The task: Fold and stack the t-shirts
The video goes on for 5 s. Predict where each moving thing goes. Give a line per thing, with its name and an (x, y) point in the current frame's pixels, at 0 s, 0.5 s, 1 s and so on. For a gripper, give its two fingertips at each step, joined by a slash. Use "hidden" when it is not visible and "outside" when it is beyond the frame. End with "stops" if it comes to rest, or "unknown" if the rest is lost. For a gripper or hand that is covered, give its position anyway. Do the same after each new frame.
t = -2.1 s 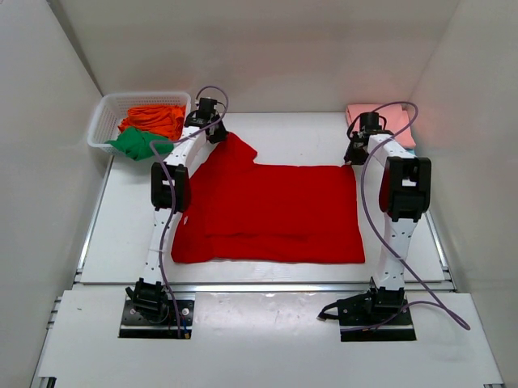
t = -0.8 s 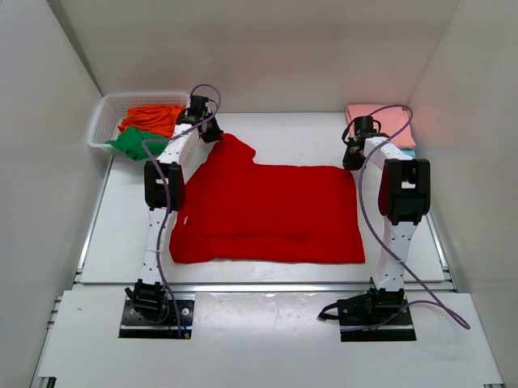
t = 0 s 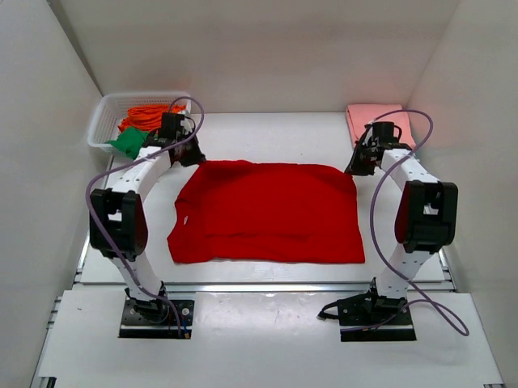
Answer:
red t-shirt: (265, 213) (266, 225) (266, 227) (266, 228) (266, 229) (266, 228) (279, 211) (262, 207) stops
robot's left gripper: (204, 160)/(204, 160) (193, 190)/(193, 190) (189, 223)/(189, 223) (187, 227)/(187, 227) (185, 228)/(192, 225) (207, 233)/(211, 232) (245, 170)/(248, 170) (250, 155)/(251, 154) (248, 129)/(249, 127) (220, 258)/(227, 258) (218, 273)/(228, 271)
robot's right gripper: (347, 171)/(347, 171) (355, 195)/(355, 195) (352, 207)/(352, 207) (354, 215)/(354, 215) (353, 206)/(362, 209) (333, 213)/(339, 214) (309, 249)/(311, 250) (264, 255)/(266, 255) (272, 243)/(278, 242) (298, 275)/(305, 275) (278, 277)/(291, 277)

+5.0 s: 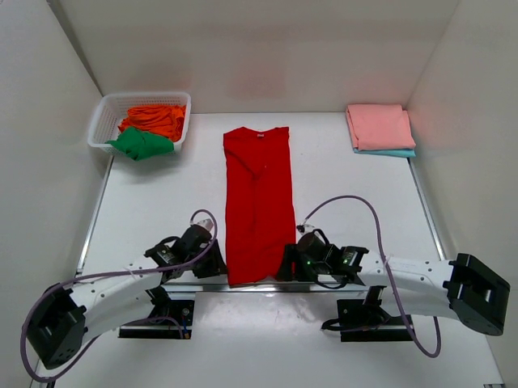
red t-shirt: (259, 206) (260, 208) (259, 193) (259, 183) (259, 180) (259, 179) (259, 179) (254, 187) (256, 207) (257, 199) (258, 186)
robot's left gripper: (218, 273)/(228, 271) (232, 276)/(232, 276) (229, 248)/(229, 248) (228, 198)/(228, 198) (216, 171)/(224, 165) (222, 221)/(233, 216) (220, 224)/(231, 218) (227, 227)/(227, 227) (217, 260)/(217, 260) (217, 212)/(217, 212) (219, 154)/(221, 153)
robot's right gripper: (278, 276)/(290, 277) (290, 283)/(290, 283) (287, 254)/(287, 254) (291, 200)/(291, 200) (291, 176)/(296, 177) (295, 214)/(302, 215) (289, 227)/(299, 229) (288, 227)/(288, 227) (288, 267)/(288, 267) (292, 220)/(292, 220) (290, 163)/(290, 163)

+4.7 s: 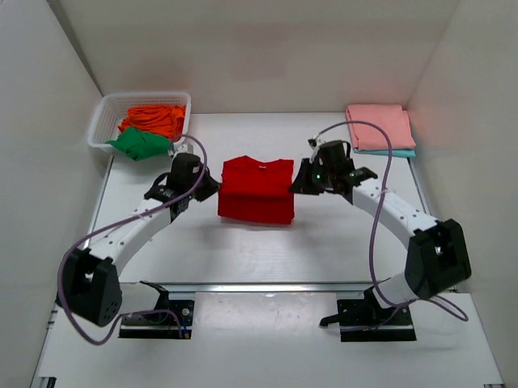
red t-shirt: (257, 191) (259, 183) (261, 176) (259, 177) (264, 168) (303, 148) (349, 131) (370, 124) (379, 120) (386, 118) (390, 119)
robot's left gripper: (219, 185)/(219, 185) (217, 136)/(226, 129) (229, 156)/(234, 152) (230, 172)/(234, 169) (231, 172)/(234, 170) (224, 182)/(229, 179) (222, 186)/(227, 183) (222, 187)/(229, 183) (224, 188)/(231, 185) (225, 191)/(233, 187) (212, 194)/(235, 187)
robot's right gripper: (291, 190)/(291, 190) (294, 151)/(300, 152) (295, 166)/(311, 171) (267, 170)/(285, 176) (270, 179)/(271, 180) (314, 135)/(316, 134) (366, 117)/(368, 116) (384, 120)/(387, 119) (398, 115)/(401, 114) (406, 111)/(410, 110) (394, 113)/(423, 108)

